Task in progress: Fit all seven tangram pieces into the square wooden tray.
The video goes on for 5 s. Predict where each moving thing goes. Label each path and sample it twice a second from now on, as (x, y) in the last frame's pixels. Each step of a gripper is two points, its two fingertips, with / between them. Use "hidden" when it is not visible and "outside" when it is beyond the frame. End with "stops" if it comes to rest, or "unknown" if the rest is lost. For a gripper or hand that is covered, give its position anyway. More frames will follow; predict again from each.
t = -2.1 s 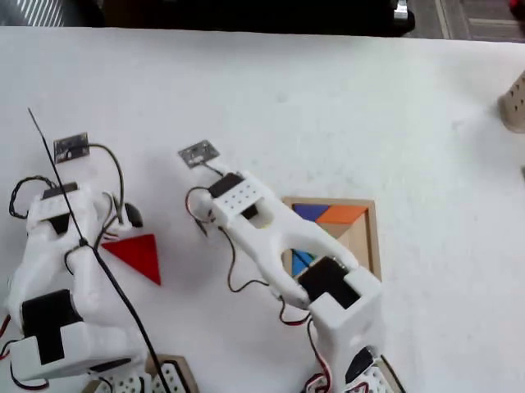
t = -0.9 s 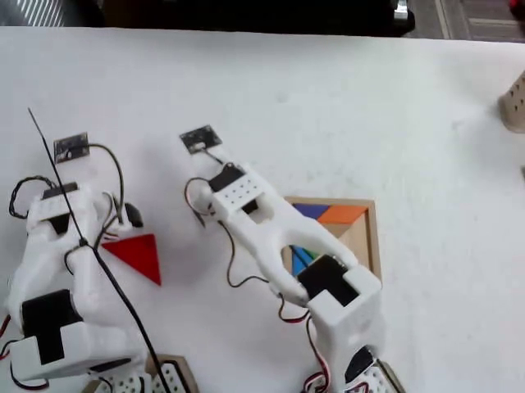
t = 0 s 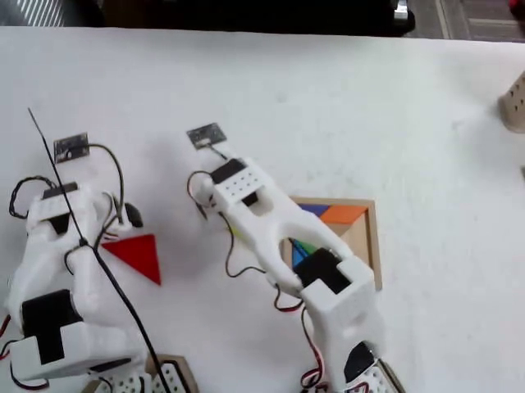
yellow triangle piece: (253, 232) (253, 229) (263, 226) (280, 223) (296, 221) (311, 220) (323, 234) (335, 259) (325, 270) (320, 265) (322, 265)
right gripper: (244, 228)/(258, 219) (245, 226)/(258, 217) (254, 223)/(267, 214) (273, 218)/(285, 211) (288, 213)/(300, 207) (303, 209)/(315, 202) (321, 225)/(331, 217) (342, 255)/(348, 243) (336, 264)/(340, 253) (331, 258)/(335, 246) (336, 250)/(338, 237)

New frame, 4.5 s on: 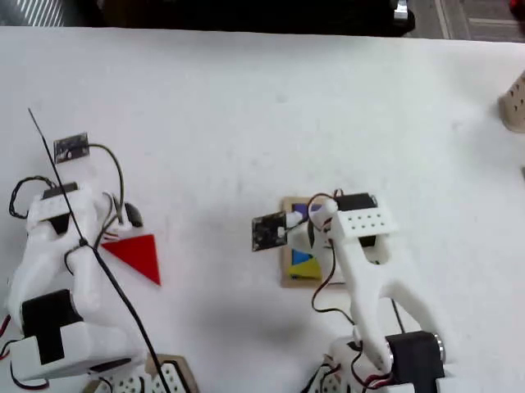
yellow triangle piece: (320, 265) (322, 265) (323, 266) (324, 266) (325, 266) (331, 266) (332, 266) (333, 266) (330, 269) (327, 271) (324, 273)
right gripper: (331, 258)/(335, 246) (336, 250)/(338, 237) (336, 241)/(340, 228) (321, 247)/(329, 239) (312, 266)/(320, 258) (322, 262)/(331, 255) (345, 257)/(354, 252) (359, 251)/(369, 246) (358, 256)/(367, 252) (356, 261)/(366, 257) (354, 267)/(364, 262)

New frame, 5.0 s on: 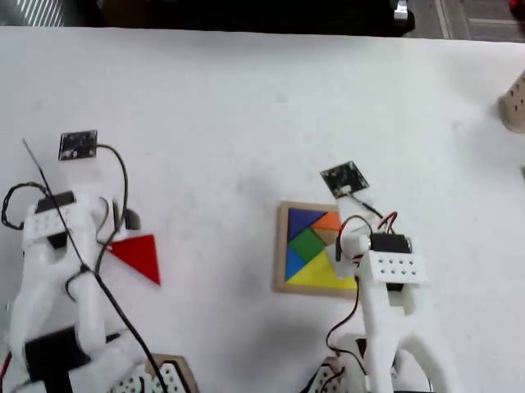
red triangle piece: (139, 255) (139, 255) (139, 255) (139, 255) (139, 253) (140, 243) (137, 237) (138, 232) stops
left gripper: (95, 237)/(137, 229) (102, 248)/(152, 233) (108, 260)/(167, 237) (115, 271)/(179, 241) (124, 272)/(176, 243) (125, 254)/(160, 237) (115, 244)/(158, 219) (110, 230)/(152, 202) (118, 234)/(163, 210) (120, 237)/(166, 217) (122, 238)/(164, 223)

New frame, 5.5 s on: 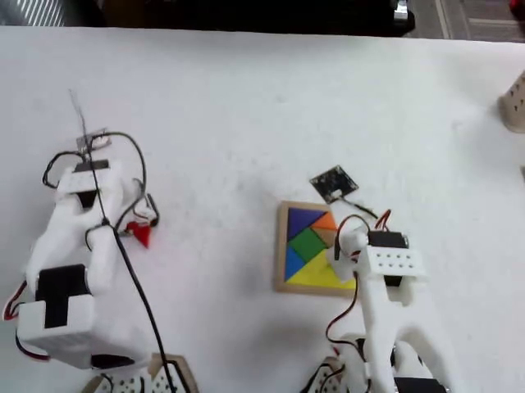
red triangle piece: (138, 221) (132, 206) (133, 205) (133, 205) (133, 203) (130, 200) (126, 196) (121, 192) (137, 188) (161, 183) (179, 177)
left gripper: (125, 234)/(155, 224) (121, 215)/(145, 212) (119, 197)/(153, 190) (119, 205)/(174, 173) (118, 210)/(162, 179) (111, 213)/(152, 183) (109, 206)/(143, 183) (107, 199)/(134, 183) (122, 191)/(147, 179) (148, 182)/(173, 175) (167, 173)/(191, 168)

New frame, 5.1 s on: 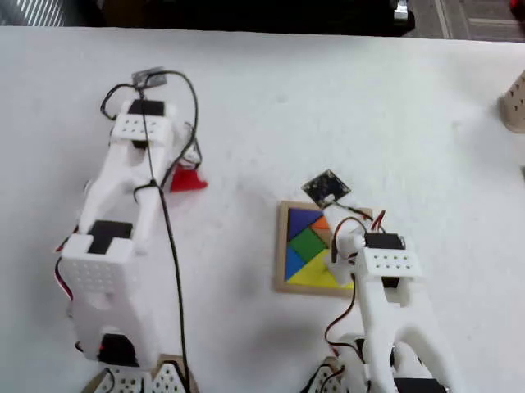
red triangle piece: (183, 176) (205, 170) (201, 176) (218, 176) (264, 180) (314, 211) (313, 223) (316, 231) stops
left gripper: (171, 171)/(194, 167) (197, 166)/(218, 167) (195, 176)/(208, 176) (212, 174)/(224, 176) (258, 178)/(270, 181) (308, 208)/(320, 211) (307, 221)/(320, 224) (310, 228)/(323, 233) (306, 228)/(361, 250) (297, 221)/(360, 241) (268, 208)/(291, 214)
right gripper: (351, 270)/(361, 264) (351, 270)/(361, 264) (351, 270)/(361, 264) (361, 271)/(371, 267) (385, 276)/(396, 274) (402, 284)/(413, 284) stops

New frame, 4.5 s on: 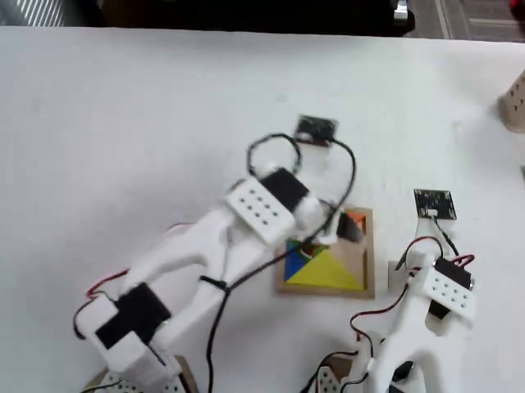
red triangle piece: (317, 232) (317, 232) (322, 235) (332, 242) (339, 248) (339, 248) (339, 248) (339, 248) (340, 250) (348, 254) (351, 256)
left gripper: (297, 221)/(360, 241) (268, 208)/(291, 214) (285, 230)/(298, 234) (305, 245)/(317, 250) (275, 223)/(288, 225) (216, 183)/(231, 180) (199, 177)/(213, 173) (199, 177)/(213, 173) (199, 177)/(212, 174) (199, 179)/(213, 177) (200, 181)/(214, 179)
right gripper: (401, 284)/(412, 284) (398, 285)/(409, 284) (397, 285)/(408, 284) (397, 285)/(408, 284) (397, 285)/(408, 284) (391, 276)/(402, 274) (372, 253)/(382, 250) (339, 236)/(349, 232) (339, 234)/(348, 230) (350, 237)/(360, 233) (353, 245)/(362, 241)

